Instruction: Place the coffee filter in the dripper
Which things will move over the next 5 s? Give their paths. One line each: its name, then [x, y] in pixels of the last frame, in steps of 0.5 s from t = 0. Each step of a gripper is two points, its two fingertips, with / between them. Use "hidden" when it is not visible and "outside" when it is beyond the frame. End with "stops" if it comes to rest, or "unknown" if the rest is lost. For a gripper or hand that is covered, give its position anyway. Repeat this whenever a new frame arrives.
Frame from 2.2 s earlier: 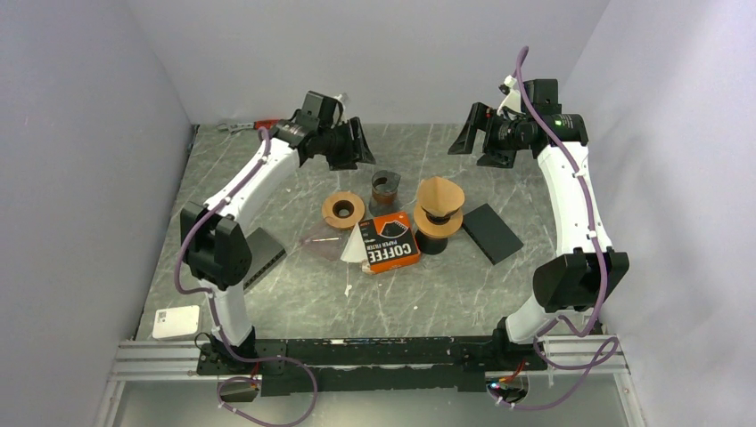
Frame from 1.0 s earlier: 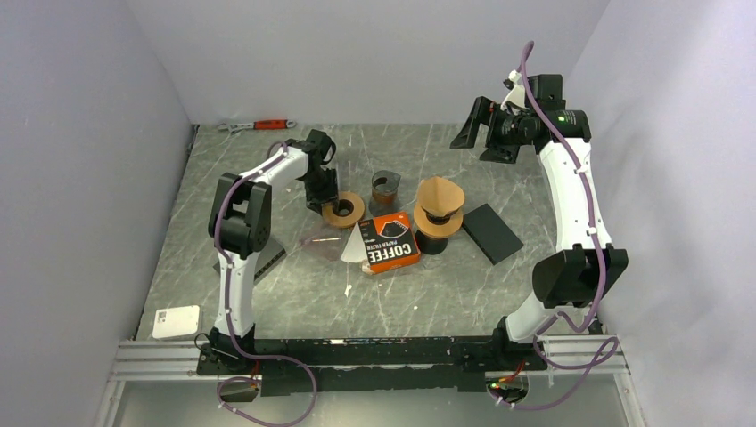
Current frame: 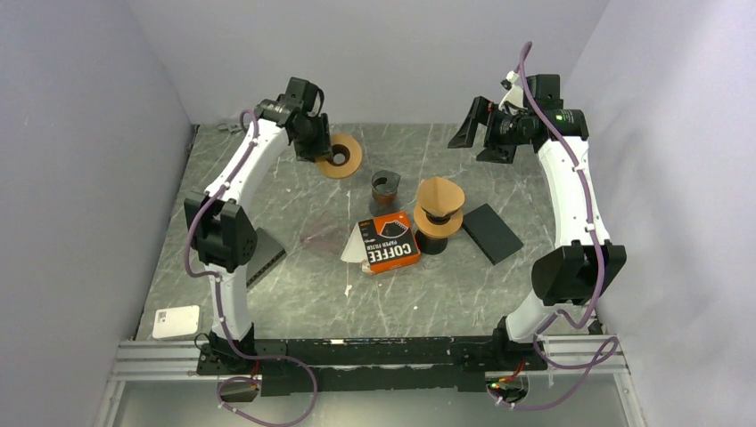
wooden ring holder: [339, 156] [374, 163] [382, 171] [384, 176] stops
robot's left gripper: [319, 161]/[332, 158] [354, 165]/[367, 164] [362, 175]/[374, 174] [364, 178]/[377, 177] [364, 177]/[379, 176] [366, 176]/[380, 175] [354, 173]/[372, 173] [323, 170]/[346, 171] [312, 217]/[334, 222] [310, 227]/[319, 230] [309, 225]/[309, 225]

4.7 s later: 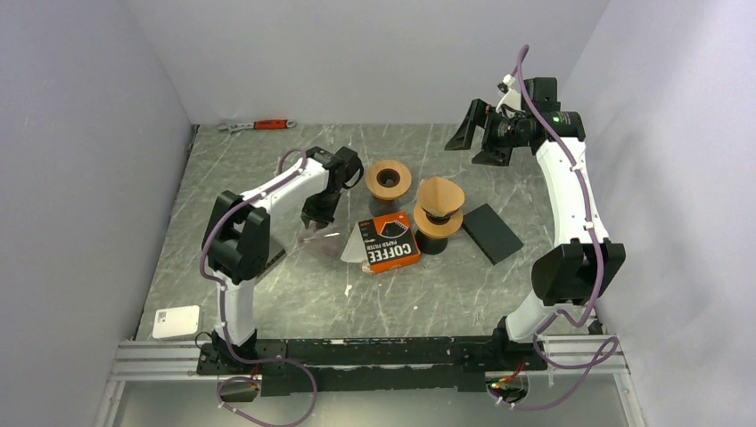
clear pink dripper cone: [321, 237] [326, 231] [319, 184] [364, 136] [374, 147] [383, 160] [386, 166] [387, 169] stops
robot's left gripper: [308, 227]/[314, 229] [308, 219]/[308, 219] [301, 179]/[301, 179] [346, 143]/[346, 143] [373, 145]/[373, 145] [375, 160]/[375, 160] [372, 164]/[372, 164] [371, 167]/[371, 167] [368, 170]/[379, 167] [364, 170]/[376, 165] [367, 165]/[372, 163]
robot's right gripper: [447, 147]/[473, 160] [447, 148]/[472, 160] [447, 148]/[472, 160] [446, 141]/[471, 154] [443, 132]/[466, 147] [442, 131]/[464, 147] [441, 133]/[464, 149] [443, 133]/[465, 149] [435, 137]/[456, 153] [418, 146]/[437, 160] [404, 159]/[416, 168]

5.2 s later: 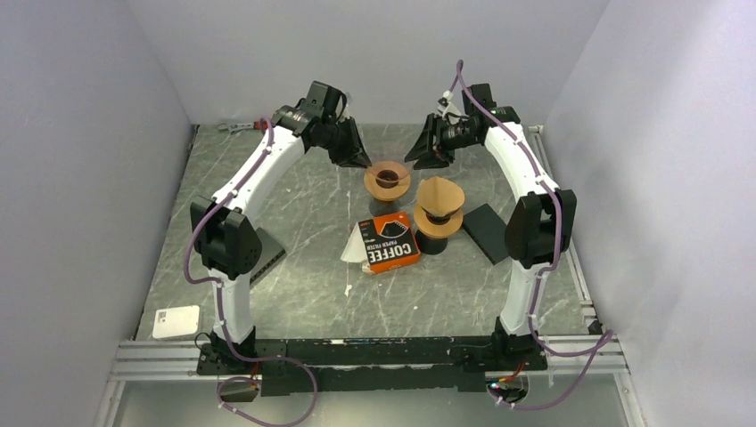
robot's left gripper: [368, 166]/[371, 164] [368, 167]/[368, 167] [369, 167]/[371, 166] [369, 167]/[370, 166] [365, 164]/[379, 157] [360, 162]/[374, 156] [339, 148]/[364, 141] [313, 186]/[336, 174] [333, 238]/[348, 227] [347, 254]/[357, 249] [346, 255]/[351, 252]
robot's right gripper: [405, 160]/[413, 167] [404, 165]/[408, 168] [404, 166]/[407, 168] [403, 166]/[407, 170] [396, 155]/[412, 166] [400, 149]/[415, 159] [415, 126]/[435, 137] [425, 131]/[447, 142] stops

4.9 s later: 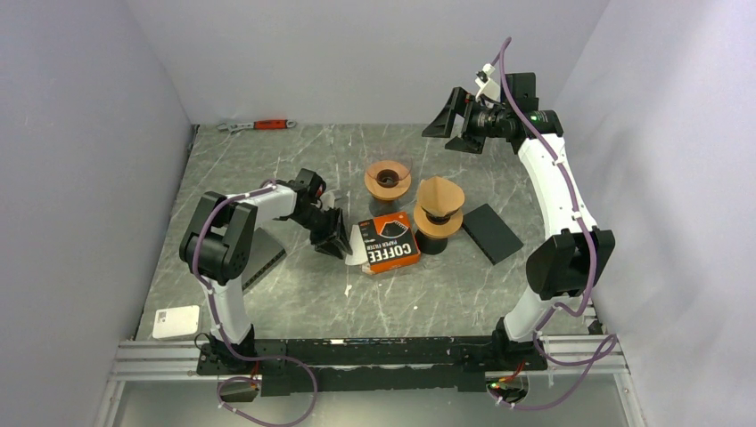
white paper coffee filter: [359, 245] [359, 245] [345, 241] [327, 153] [336, 78] [360, 46] [371, 73] [374, 71] [378, 75] [380, 85] [407, 113]
robot's left gripper: [343, 257]/[352, 253] [351, 252]/[351, 252] [332, 247]/[332, 247] [309, 172]/[309, 172] [329, 100]/[329, 100] [351, 76]/[351, 76] [360, 92]/[360, 92] [363, 92]/[363, 92] [366, 95]/[366, 95] [366, 117]/[368, 101] [322, 127]/[343, 118]
robot's right gripper: [424, 133]/[446, 145] [424, 133]/[446, 146] [424, 131]/[447, 142] [428, 110]/[452, 115] [420, 91]/[437, 96] [408, 75]/[413, 86] [404, 73]/[405, 84] [390, 82]/[391, 92] [387, 83]/[387, 85] [388, 92]/[388, 92] [414, 115]/[415, 115]

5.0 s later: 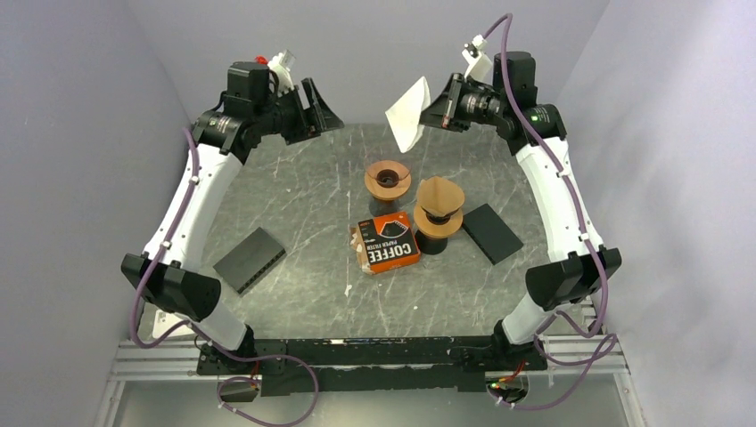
white paper coffee filter: [408, 114] [408, 140] [405, 154] [403, 159] [393, 170] [390, 171] [389, 174] [390, 173] [394, 166] [391, 155] [392, 149]
robot's left gripper: [321, 132]/[342, 124] [339, 146]/[363, 143] [348, 148]/[371, 145] [349, 150]/[372, 147] [351, 148]/[374, 144] [370, 151]/[391, 148] [395, 165]/[418, 178] [393, 165]/[406, 173] [398, 167]/[398, 167] [393, 152]/[393, 152] [387, 148]/[387, 148]
robot's right gripper: [416, 119]/[416, 119] [417, 148]/[417, 148] [412, 157]/[412, 157] [408, 160]/[409, 161] [404, 161]/[408, 163] [404, 164]/[410, 166] [438, 150]/[446, 154] [437, 152]/[444, 157] [428, 150]/[442, 158] [399, 151]/[418, 157] [400, 151]/[419, 156]

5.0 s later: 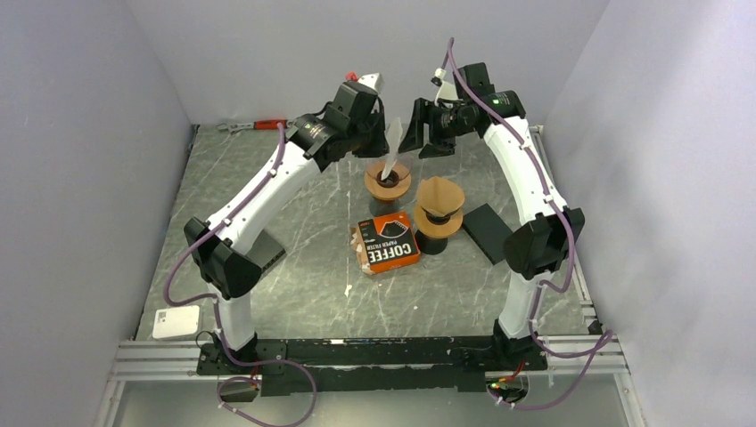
robot's left gripper: [387, 148]/[387, 148] [387, 146]/[387, 146] [388, 147]/[388, 147] [378, 147]/[378, 147] [379, 148]/[379, 148] [386, 143]/[386, 143] [373, 152]/[373, 152] [372, 155]/[372, 155] [374, 165]/[374, 165] [373, 170]/[373, 170] [365, 162]/[381, 157]
robot's right gripper: [400, 150]/[419, 155] [397, 142]/[419, 147] [395, 145]/[416, 150] [403, 158]/[420, 160] [403, 158]/[421, 160] [399, 157]/[417, 159] [398, 162]/[416, 162] [394, 162]/[412, 162] [395, 164]/[413, 164] [396, 173]/[414, 172] [392, 169]/[411, 170]

